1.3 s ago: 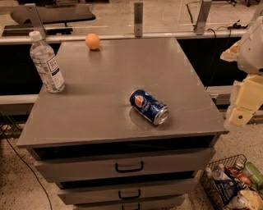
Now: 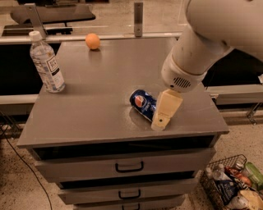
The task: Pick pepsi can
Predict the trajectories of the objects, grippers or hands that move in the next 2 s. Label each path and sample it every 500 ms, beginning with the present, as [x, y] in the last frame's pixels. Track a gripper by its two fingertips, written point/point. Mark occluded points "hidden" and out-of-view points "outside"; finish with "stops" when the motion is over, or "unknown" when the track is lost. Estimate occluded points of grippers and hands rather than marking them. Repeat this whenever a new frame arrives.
blue Pepsi can: [149, 107] [149, 107] [148, 107] [145, 104] [139, 94]
robot gripper: [157, 128]/[173, 82] [144, 128]/[161, 88] [136, 122]/[152, 94] [130, 111]/[146, 93] [125, 95]/[140, 82]

